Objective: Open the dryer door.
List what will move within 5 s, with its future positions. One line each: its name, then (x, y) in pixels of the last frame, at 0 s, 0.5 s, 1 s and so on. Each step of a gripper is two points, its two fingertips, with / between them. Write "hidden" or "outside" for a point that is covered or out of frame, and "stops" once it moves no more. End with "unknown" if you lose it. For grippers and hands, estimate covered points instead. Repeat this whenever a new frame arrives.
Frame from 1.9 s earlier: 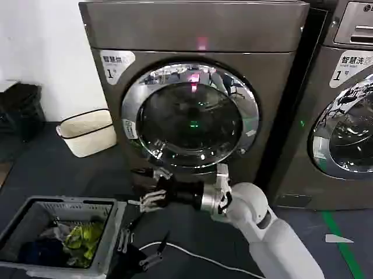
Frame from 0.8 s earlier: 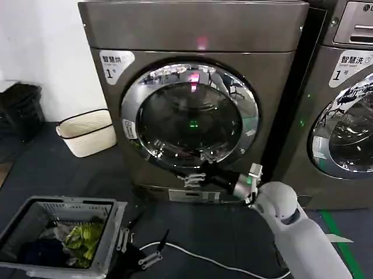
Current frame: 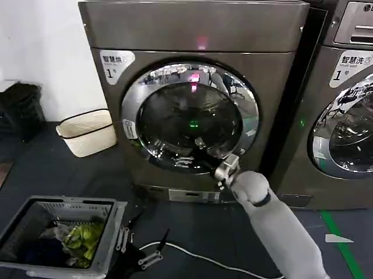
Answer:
round chrome-rimmed dryer door: (190, 116) (190, 116) (190, 116) (190, 116) (191, 115) (192, 115) (189, 118) (186, 126) (186, 138) (197, 157) (205, 166)
left gripper: (143, 210)/(169, 229) (143, 210)/(169, 228) (143, 210)/(169, 228) (143, 210)/(169, 229) (142, 210)/(168, 229) (141, 210)/(166, 228) (137, 211)/(164, 227) (116, 213)/(146, 224) (60, 204)/(95, 215) (61, 186)/(91, 197) (104, 177)/(127, 196)
right gripper: (184, 136)/(164, 155) (174, 131)/(151, 150) (167, 128)/(144, 146) (158, 126)/(135, 144) (152, 125)/(132, 143) (148, 125)/(130, 143) (140, 128)/(122, 149) (136, 144)/(122, 167) (140, 167)/(136, 201) (167, 195)/(170, 240) (224, 200)/(233, 241)

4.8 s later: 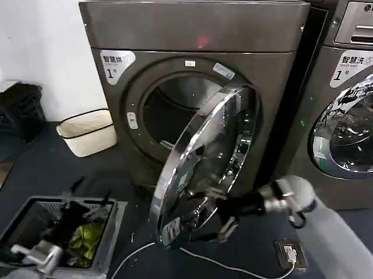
round chrome-rimmed dryer door: (203, 165) (208, 168) (224, 172) (281, 180) (320, 179) (329, 169) (332, 165) (333, 162) stops
left gripper: (83, 177)/(110, 191) (136, 176)/(153, 204) (186, 177)/(197, 215) (229, 181)/(242, 219) (268, 182)/(283, 219) (291, 177)/(309, 209) (302, 171)/(322, 201) (306, 168)/(327, 198) (278, 185)/(288, 217) (208, 204)/(213, 217) (130, 204)/(132, 211)
right gripper: (186, 196)/(194, 239) (281, 206)/(291, 243) (357, 213)/(368, 247) outside outside outside outside outside outside outside outside

